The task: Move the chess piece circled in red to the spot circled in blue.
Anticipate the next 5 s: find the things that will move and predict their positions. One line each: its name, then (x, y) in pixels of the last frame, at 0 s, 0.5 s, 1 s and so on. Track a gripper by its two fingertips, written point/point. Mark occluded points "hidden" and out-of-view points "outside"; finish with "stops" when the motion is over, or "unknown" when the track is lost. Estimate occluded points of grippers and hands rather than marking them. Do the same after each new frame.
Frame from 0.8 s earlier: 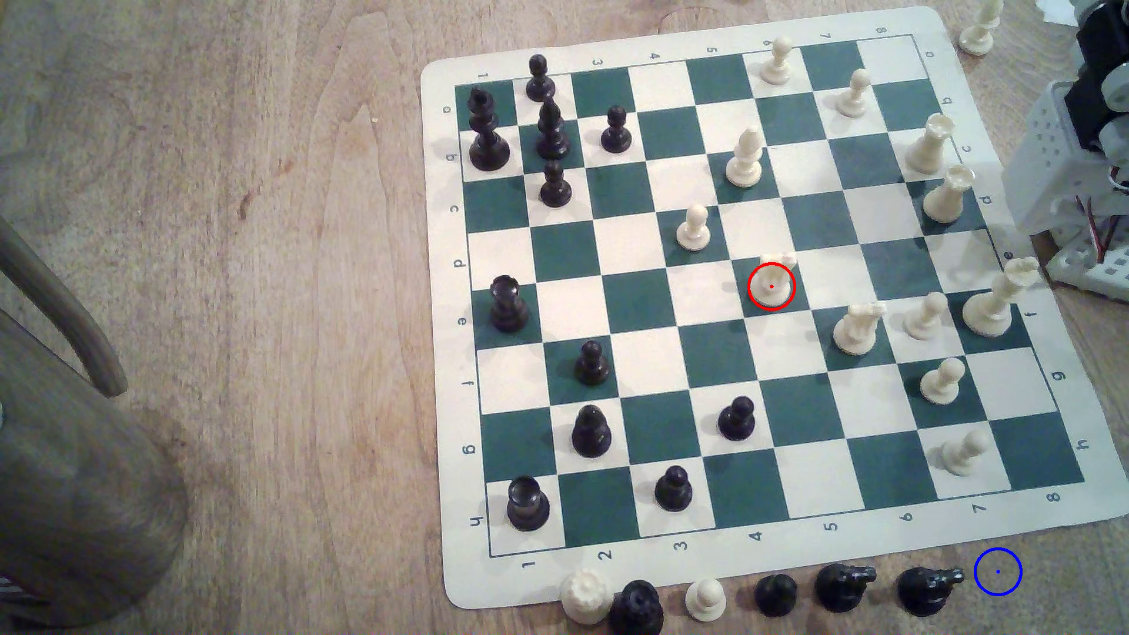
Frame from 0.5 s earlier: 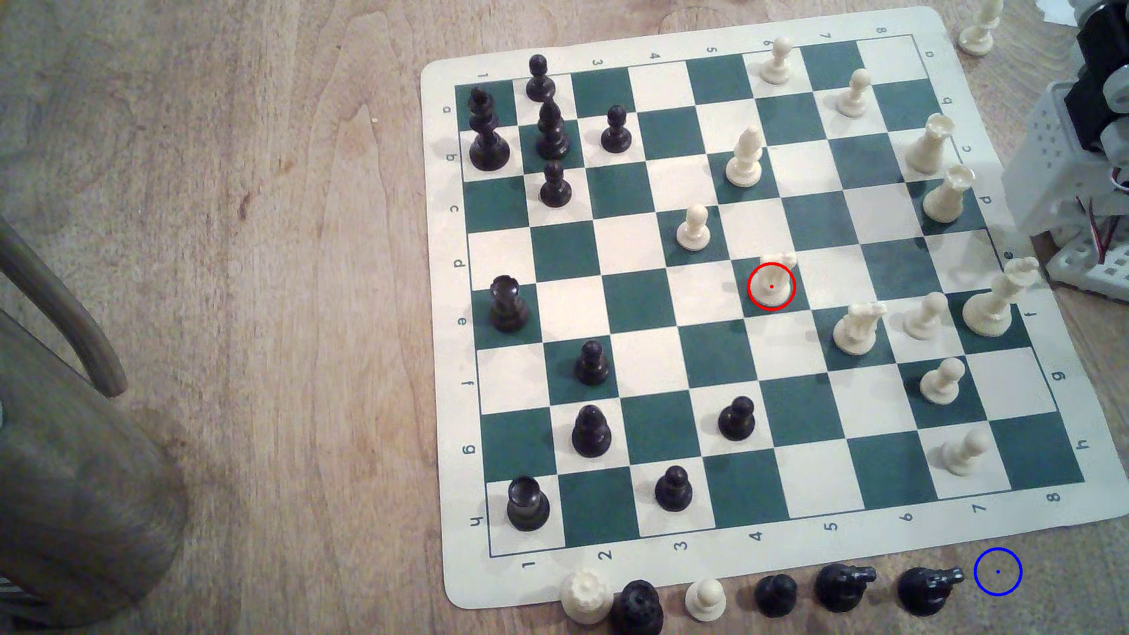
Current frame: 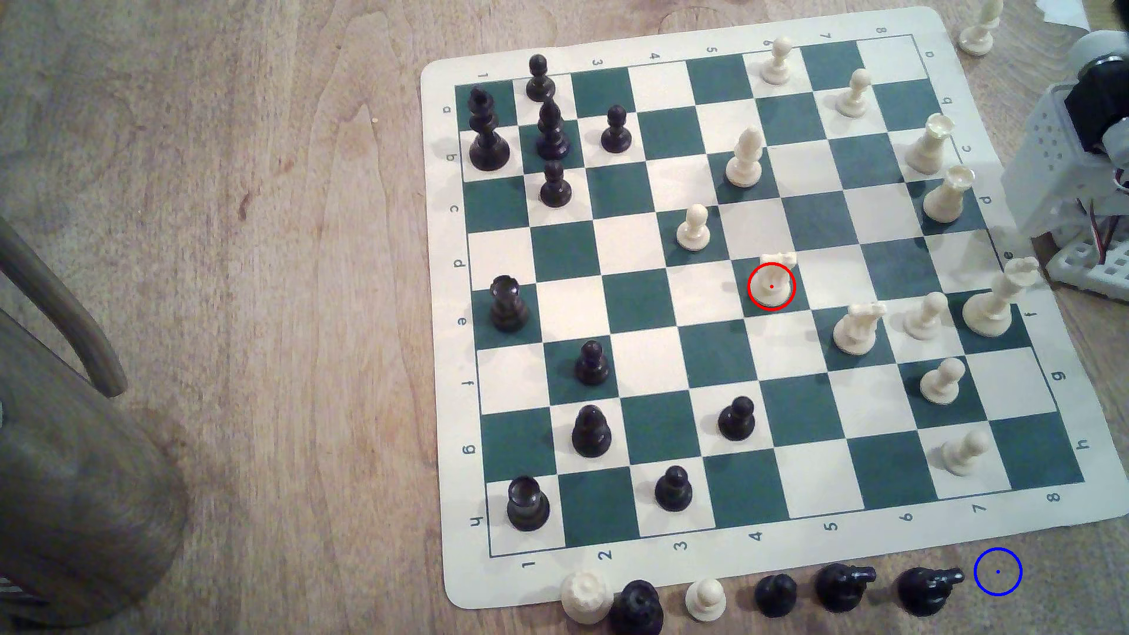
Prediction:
gripper: outside outside outside outside (843, 104)/(844, 105) (811, 164)/(823, 208) (844, 196)/(859, 240) (825, 200)/(838, 243) (784, 218)/(794, 261) (774, 238)/(785, 284) (765, 259)/(774, 298)

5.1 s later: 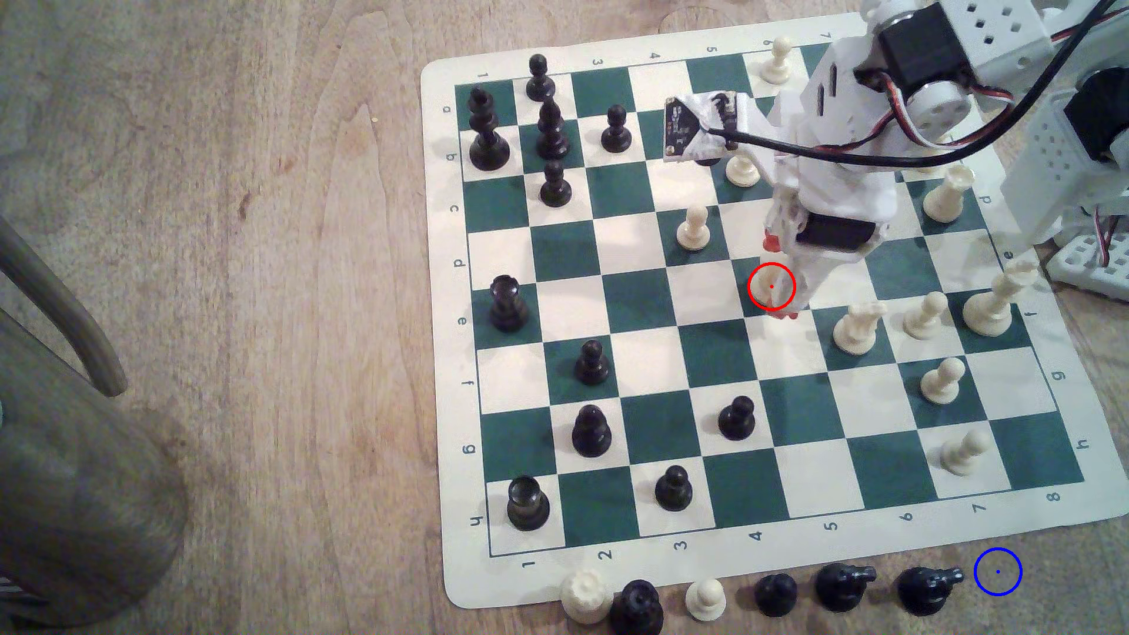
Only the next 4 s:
white chess knight: (773, 279) (773, 272) (778, 259) (904, 377) hidden hidden hidden hidden hidden
gripper: (763, 261)/(772, 299) (762, 267)/(763, 272) (770, 246)/(771, 252) (873, 342)/(877, 348) (995, 480)/(1001, 486) (1039, 546)/(1045, 551) (1000, 546)/(1006, 552) (997, 551)/(1004, 556) (1006, 559)/(1012, 564)

